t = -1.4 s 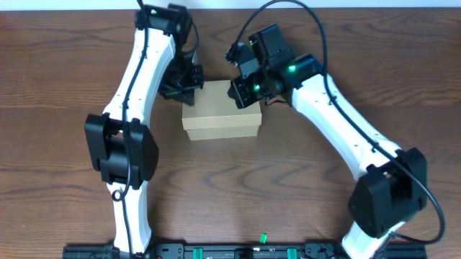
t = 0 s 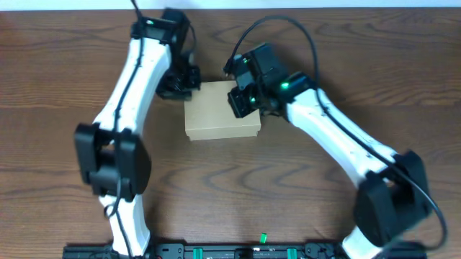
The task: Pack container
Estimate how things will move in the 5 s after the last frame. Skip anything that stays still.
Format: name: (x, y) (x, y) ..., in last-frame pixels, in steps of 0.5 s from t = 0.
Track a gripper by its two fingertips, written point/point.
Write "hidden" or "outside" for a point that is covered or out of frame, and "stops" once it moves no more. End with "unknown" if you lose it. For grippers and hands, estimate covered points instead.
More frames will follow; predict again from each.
robot's left gripper: (188, 97)/(188, 97) (113, 96)/(114, 96) (99, 195)/(113, 193) (80, 211)/(125, 198) (83, 215)/(125, 199) (97, 230)/(136, 213) (96, 190)/(132, 173) (98, 180)/(132, 165) (116, 180)/(152, 175) stops
robot's right gripper: (230, 98)/(230, 98) (300, 97)/(300, 97) (310, 161)/(310, 161) (297, 188)/(329, 164) (303, 188)/(337, 169) (299, 199)/(331, 183) (297, 201)/(328, 185) (297, 201)/(328, 186) (297, 201)/(328, 186) (297, 201)/(328, 186) (309, 184)/(344, 171)

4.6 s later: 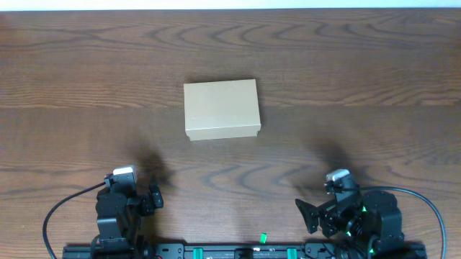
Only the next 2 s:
robot's right gripper: (297, 201)/(328, 185) (311, 184)/(346, 171) (319, 180)/(355, 171) stops

